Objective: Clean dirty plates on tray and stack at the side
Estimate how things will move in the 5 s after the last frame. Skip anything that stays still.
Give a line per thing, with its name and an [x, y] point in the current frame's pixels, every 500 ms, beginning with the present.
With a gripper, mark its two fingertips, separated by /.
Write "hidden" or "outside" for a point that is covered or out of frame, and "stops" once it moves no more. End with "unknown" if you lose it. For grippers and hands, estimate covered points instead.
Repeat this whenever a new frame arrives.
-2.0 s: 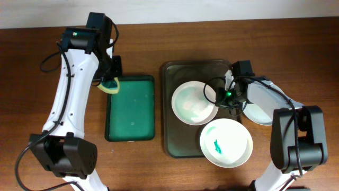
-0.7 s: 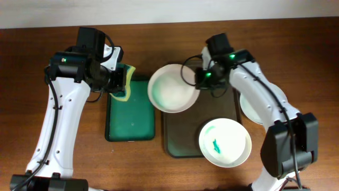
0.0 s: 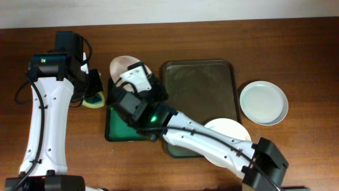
green and yellow sponge: [94, 95] [94, 95] [94, 95] [94, 95] [94, 95] [94, 96] [94, 96] [96, 95] [103, 94] [114, 94] [114, 94]
pale pink plate: [131, 76] [131, 74] [165, 78] [220, 86] [265, 95] [264, 102] stops
white plate: [226, 143] [226, 143] [226, 143] [226, 143] [226, 143] [226, 143] [226, 143] [222, 134] [212, 115] [198, 103] [198, 103]
robot's left gripper: [93, 93]/[93, 93] [93, 92]/[93, 92] [93, 92]/[93, 92] [93, 92]/[93, 92] [93, 92]/[93, 92] [94, 92]/[94, 92] [94, 93]/[94, 93] [94, 93]/[94, 93] [108, 89]/[108, 89] [114, 91]/[114, 91] [114, 91]/[114, 91]
robot's right gripper: [153, 74]/[153, 74] [147, 70]/[147, 70] [150, 78]/[150, 78] [210, 70]/[210, 70] [288, 113]/[288, 113] [273, 117]/[293, 129] [247, 146]/[260, 150] [247, 151]/[247, 151] [238, 115]/[238, 115] [220, 110]/[220, 110] [215, 108]/[226, 112]

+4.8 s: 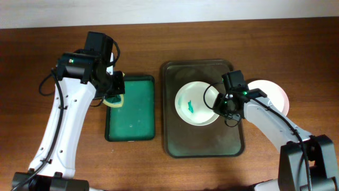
green and yellow sponge: [114, 94] [114, 94] [114, 94] [114, 94] [123, 97] [132, 102] [133, 103] [130, 96] [124, 84] [124, 86] [124, 87]
robot's left gripper: [114, 91]/[114, 91] [114, 91]/[114, 91] [114, 92]/[114, 92] [114, 91]/[114, 91] [126, 91]/[126, 91] [135, 98]/[135, 98] [136, 101]/[136, 101] [131, 90]/[131, 90] [120, 84]/[120, 84] [121, 86]/[121, 86] [122, 87]/[122, 87]
robot's right gripper: [219, 109]/[222, 110] [214, 95]/[227, 97] [220, 99]/[227, 99] [221, 103]/[223, 103] [220, 104]/[220, 104] [220, 105]/[220, 105] [220, 105]/[220, 105] [220, 105]/[220, 105] [214, 106]/[226, 106] [210, 106]/[230, 106] [217, 107]/[225, 107]

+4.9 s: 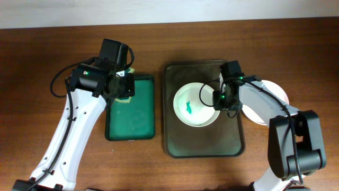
green and yellow sponge: [124, 86] [124, 88] [124, 90] [124, 91] [126, 90] [128, 90] [139, 89] [170, 90] [181, 95] [183, 96] [183, 103]
robot's left gripper: [122, 87]/[122, 87] [122, 89]/[122, 89] [122, 89]/[122, 89] [122, 92]/[122, 92] [122, 92]/[122, 92] [122, 92]/[122, 92] [136, 91]/[136, 91] [169, 88]/[169, 88] [182, 97]/[182, 97] [182, 99]/[182, 99] [184, 104]/[184, 104]
robot's right gripper: [216, 106]/[224, 106] [217, 104]/[225, 105] [217, 105]/[225, 105] [218, 107]/[225, 107] [218, 107]/[226, 107] [217, 107]/[227, 107] [216, 105]/[223, 105] [218, 110]/[220, 110] [217, 113]/[217, 113] [217, 107]/[217, 107] [217, 108]/[218, 108]

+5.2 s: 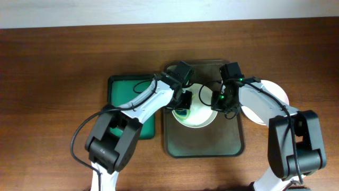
green and yellow sponge: [183, 108] [196, 106] [192, 102] [192, 107] [160, 110] [125, 109] stops
white plate: [194, 106] [195, 106] [195, 106] [195, 106] [195, 106] [195, 106] [195, 106] [193, 105] [183, 97] [145, 105] [122, 102]
robot's left gripper: [184, 106]/[184, 106] [202, 113]/[202, 113] [188, 95]/[188, 95] [204, 107]/[204, 107] [136, 91]/[136, 91] [127, 109]/[127, 109] [108, 67]/[133, 65] [95, 63]/[123, 58] stops
robot's right gripper: [217, 108]/[218, 108] [218, 108]/[218, 108] [218, 108]/[219, 108] [218, 108]/[219, 108] [218, 108]/[219, 108] [218, 108]/[219, 108] [216, 107]/[221, 108] [219, 108]/[219, 108] [209, 98]/[209, 98] [169, 99]/[169, 99] [143, 94]/[143, 94]

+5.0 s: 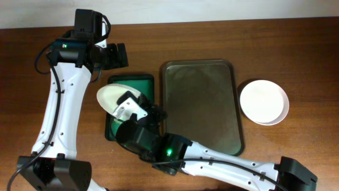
white plate: [122, 102] [128, 101] [133, 100] [164, 89] [253, 95] [268, 110] [266, 115] [266, 113] [264, 110] [263, 107] [262, 106]
robot's right gripper: [143, 94]/[143, 94] [143, 87]/[143, 86] [152, 88]/[152, 88] [181, 87]/[181, 87] [276, 102]/[277, 102] [290, 122]/[291, 123] [267, 111]/[280, 118] [284, 137]/[286, 140] [279, 131]/[284, 137] [280, 119]/[285, 124] [274, 117]/[283, 126]

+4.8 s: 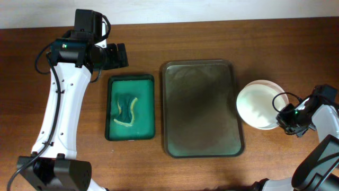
robot's right gripper: [278, 123]/[279, 124] [258, 109]/[260, 111] [241, 120]/[241, 120] [230, 95]/[240, 97] [223, 111]/[245, 112] [223, 110]/[245, 112] [243, 110]/[275, 101] [253, 118]/[293, 107] [237, 112]/[267, 106] [239, 115]/[268, 113] [238, 116]/[267, 113]

